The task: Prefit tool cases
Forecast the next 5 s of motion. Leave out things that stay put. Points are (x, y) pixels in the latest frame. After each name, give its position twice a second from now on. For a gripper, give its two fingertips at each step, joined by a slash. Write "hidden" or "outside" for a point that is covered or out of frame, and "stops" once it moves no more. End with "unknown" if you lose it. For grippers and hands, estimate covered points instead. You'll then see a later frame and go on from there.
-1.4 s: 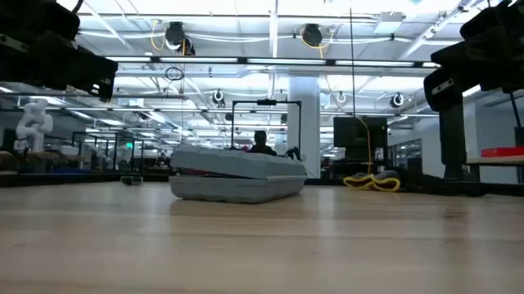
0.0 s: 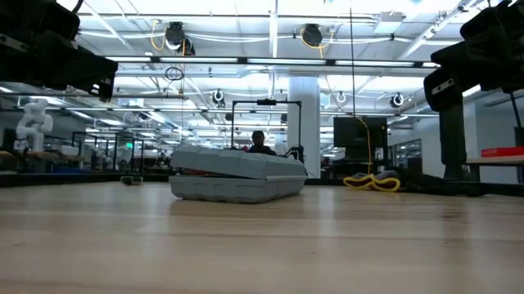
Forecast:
robot's left gripper: (113, 65)/(110, 63) (113, 65)/(110, 63) (113, 65)/(110, 63) (113, 65)/(110, 63) (113, 65)/(110, 63) (113, 65)/(110, 63) (113, 65)/(110, 64) outside outside (147, 28)/(144, 20) (184, 67)/(185, 67)
robot's right gripper: (434, 56)/(434, 56) (434, 56)/(434, 56) (434, 56)/(434, 56) (434, 56)/(434, 56) (434, 56)/(434, 56) (434, 56)/(434, 56) (433, 42)/(433, 42) outside outside (396, 7)/(391, 19) (328, 36)/(328, 37)

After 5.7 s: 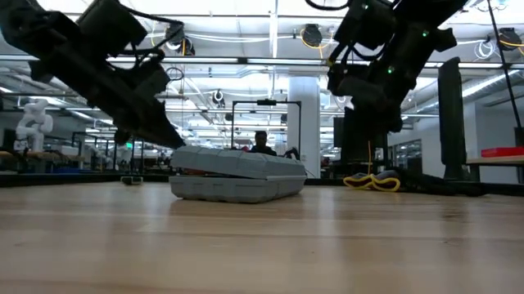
grey plastic tool case: (238, 175) (238, 175) (244, 173) (248, 163) (255, 154) (265, 143) (273, 138) (272, 147) (270, 164) (268, 182) (256, 191)
robot's left gripper: (184, 148)/(184, 148) (202, 164)/(202, 164) (227, 151)/(227, 151) (246, 118)/(246, 118) (258, 101)/(258, 101) (280, 75)/(280, 74) (315, 60)/(315, 60) (321, 62)/(321, 62) (231, 81)/(231, 81) (200, 159)/(200, 159) (197, 179)/(197, 179)
robot's right gripper: (342, 160)/(342, 160) (315, 188)/(315, 188) (300, 193)/(300, 193) (298, 192)/(298, 192) (296, 135)/(296, 135) (329, 57)/(329, 57) (351, 54)/(351, 54) (351, 56)/(351, 56) (350, 117)/(350, 117) (379, 209)/(379, 209) (342, 204)/(342, 204)

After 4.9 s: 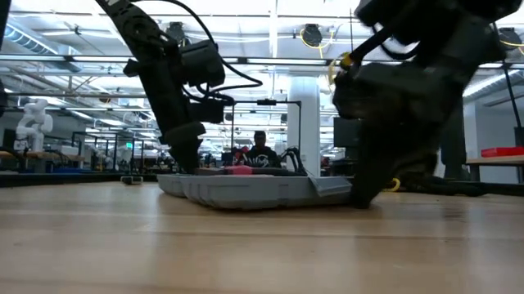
grey plastic tool case: (259, 191) (244, 189) (245, 189) (242, 189) (243, 189) (245, 189) (251, 190) (249, 190) (243, 190) (243, 191) (248, 191)
pliers with pink and black handles: (247, 171) (236, 171) (229, 171) (229, 171) (230, 171) (232, 171) (232, 171) (230, 171) (227, 170) (259, 172) (314, 178)
robot's left gripper: (197, 179)/(198, 179) (184, 183)/(184, 183) (184, 170)/(184, 170) (170, 162)/(170, 162) (148, 178)/(148, 178) (167, 179)/(168, 180) (176, 119)/(176, 119) (185, 48)/(185, 48) (181, 54)/(181, 53) (179, 56)/(179, 55) (171, 56)/(171, 56)
robot's right gripper: (349, 206)/(349, 206) (339, 205)/(339, 205) (350, 174)/(350, 174) (343, 163)/(343, 163) (329, 182)/(329, 182) (332, 192)/(332, 192) (307, 141)/(307, 141) (239, 141)/(241, 142) (223, 184)/(224, 184) (242, 147)/(243, 147) (326, 163)/(327, 163)

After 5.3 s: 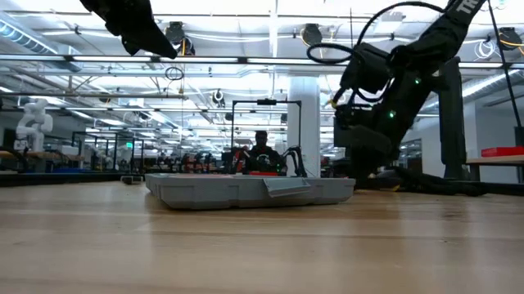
grey plastic tool case: (251, 191) (251, 191) (251, 191) (248, 191) (246, 191) (243, 190) (217, 190) (211, 190) (211, 190) (211, 190) (205, 189)
robot's left gripper: (175, 53)/(175, 52) (175, 53)/(175, 53) (168, 65)/(167, 65) (166, 98)/(165, 98) (164, 112)/(164, 112) (177, 127)/(177, 127) (178, 127)/(178, 126) (178, 127)/(178, 126) (177, 105)/(177, 105) (173, 62)/(173, 62) (167, 75)/(167, 74)
robot's right gripper: (347, 189)/(348, 189) (340, 187)/(345, 187) (332, 155)/(335, 157) (261, 124)/(264, 125) (241, 174)/(242, 170) (238, 197)/(238, 192) (235, 188)/(235, 187) (229, 167)/(229, 166) (192, 128)/(195, 128) (160, 167)/(164, 167) (168, 170)/(169, 165)

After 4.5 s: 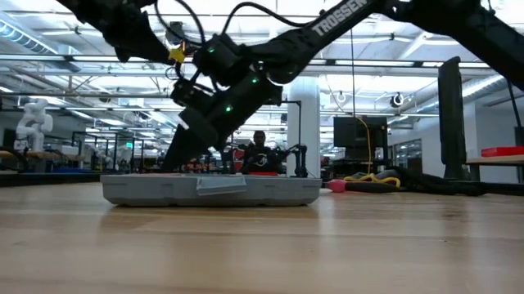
grey plastic tool case: (211, 190) (205, 189) (203, 189) (196, 189) (166, 190) (165, 190) (165, 190) (161, 190) (157, 190) (153, 190) (148, 189)
robot's left gripper: (173, 62)/(173, 62) (167, 75)/(167, 74) stops
robot's right gripper: (160, 167)/(164, 167) (168, 170)/(169, 165) (179, 175)/(179, 170) (181, 188)/(181, 188) (178, 170)/(178, 170) (176, 166)/(176, 165) (175, 171)/(175, 168) (177, 185)/(177, 184) (177, 163)/(177, 163) (176, 151)/(176, 151) (182, 152)/(182, 152)

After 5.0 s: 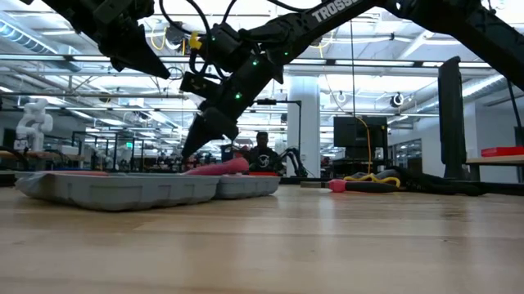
grey plastic tool case: (148, 189) (147, 189) (146, 189) (144, 189) (142, 189) (142, 189) (142, 189) (142, 189) (142, 189) (150, 189) (161, 190)
pink-handled tool: (210, 170) (208, 173) (207, 173) (204, 161) (211, 155) (256, 173) (284, 186) stops
robot's left gripper: (168, 74)/(168, 73) (168, 74)/(168, 73) (168, 73)/(168, 73) (169, 73)/(169, 73) (169, 67)/(169, 66) (162, 50)/(162, 49) (163, 50)/(163, 50) (161, 54)/(161, 54) (167, 82)/(167, 82) (144, 126)/(144, 126) (136, 157)/(136, 157)
robot's right gripper: (182, 152)/(182, 152) (177, 161)/(178, 158) (173, 179)/(174, 176) (176, 170)/(176, 170) (196, 148)/(196, 148) (250, 155)/(250, 155) (282, 184)/(282, 184) (276, 152)/(279, 152) (220, 127)/(225, 128) (200, 183)/(207, 181) (219, 193)/(221, 192)

